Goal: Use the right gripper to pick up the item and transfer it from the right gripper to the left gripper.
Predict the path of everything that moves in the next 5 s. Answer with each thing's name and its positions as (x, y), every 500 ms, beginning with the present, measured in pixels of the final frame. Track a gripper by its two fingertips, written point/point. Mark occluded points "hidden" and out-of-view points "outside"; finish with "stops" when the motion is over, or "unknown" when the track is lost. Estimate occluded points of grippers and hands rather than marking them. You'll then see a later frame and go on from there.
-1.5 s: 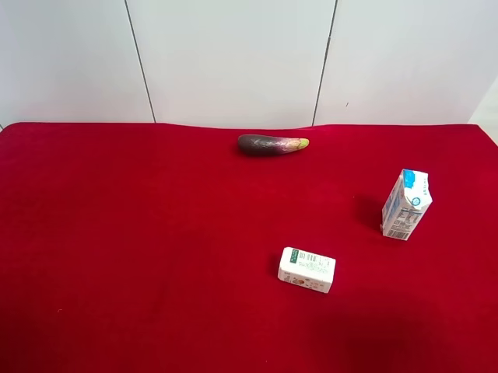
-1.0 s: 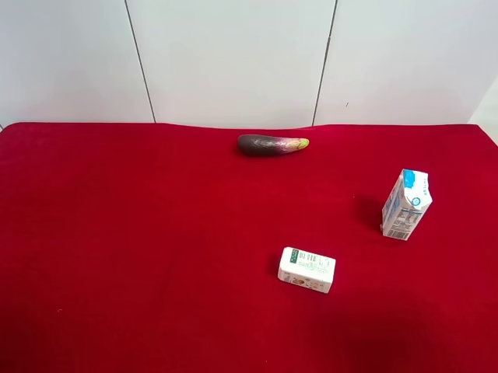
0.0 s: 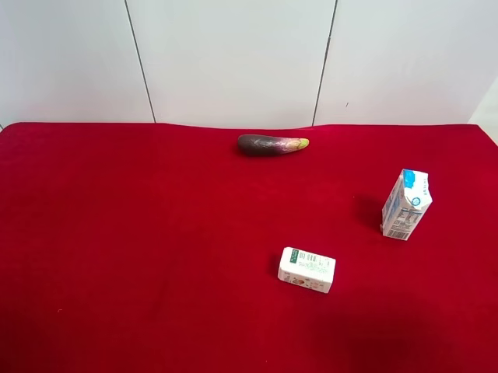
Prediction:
white and blue milk carton: (406, 204) (406, 204) (406, 204) (406, 204) (406, 204) (406, 204) (406, 204) (406, 204) (406, 205) (408, 199) (416, 175)
right gripper: outside outside outside outside (421, 166)/(496, 175) (400, 176)/(473, 186) (381, 187)/(448, 196) (378, 194)/(437, 204) (389, 198)/(426, 202) (398, 192)/(426, 195) (406, 168)/(435, 169)

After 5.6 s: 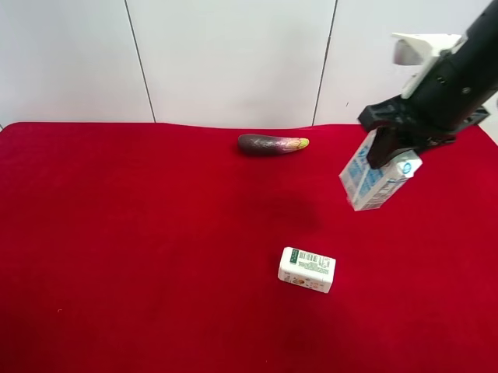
white and blue milk carton: (380, 169) (326, 174) (280, 184) (258, 194) (240, 195) (218, 190) (200, 183) (193, 177) (190, 175) (189, 177) (190, 186)
left gripper: outside outside outside (29, 263)/(9, 183) (88, 252)/(73, 179) (148, 245)/(137, 179) (172, 244)/(157, 179) (180, 238)/(159, 178) (178, 231)/(158, 184) (176, 227)/(158, 190) (173, 230)/(157, 195)
right gripper: (373, 166)/(398, 162) (324, 172)/(340, 161) (284, 187)/(293, 170) (264, 200)/(271, 179) (249, 202)/(252, 178) (230, 198)/(233, 169) (213, 191)/(217, 159) (204, 186)/(209, 153) (199, 183)/(206, 150) (193, 185)/(201, 140) (191, 195)/(198, 118)

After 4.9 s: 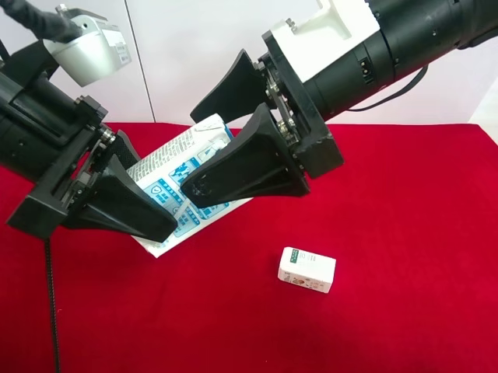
white and blue milk carton: (190, 186) (190, 186) (190, 186) (193, 173) (194, 170) (194, 170) (194, 170) (190, 167) (157, 143) (153, 169) (157, 197)
left gripper: (173, 230)/(157, 195) (173, 230)/(157, 195) (173, 230)/(157, 195) (178, 218)/(162, 185) (180, 214)/(163, 182) (180, 214)/(163, 182) (180, 214)/(163, 182) (177, 209)/(162, 179) (152, 177)/(142, 154) (157, 194)/(145, 177) (167, 217)/(151, 203)
right gripper: (186, 195)/(193, 117) (211, 195)/(222, 119) (383, 188)/(398, 106) outside outside (493, 305)/(496, 260) outside outside outside outside outside

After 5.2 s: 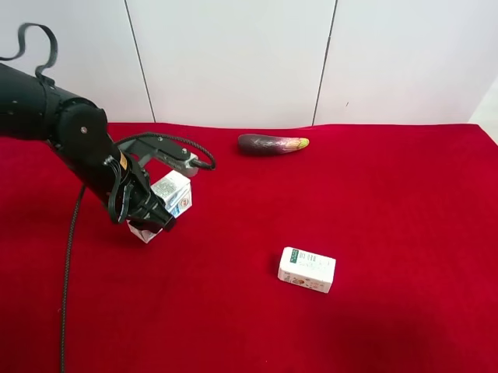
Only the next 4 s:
white and blue milk carton: (160, 206) (160, 215) stops
left gripper: (170, 225)/(154, 211) (170, 225)/(151, 207) (133, 210)/(119, 178) outside outside outside outside outside outside

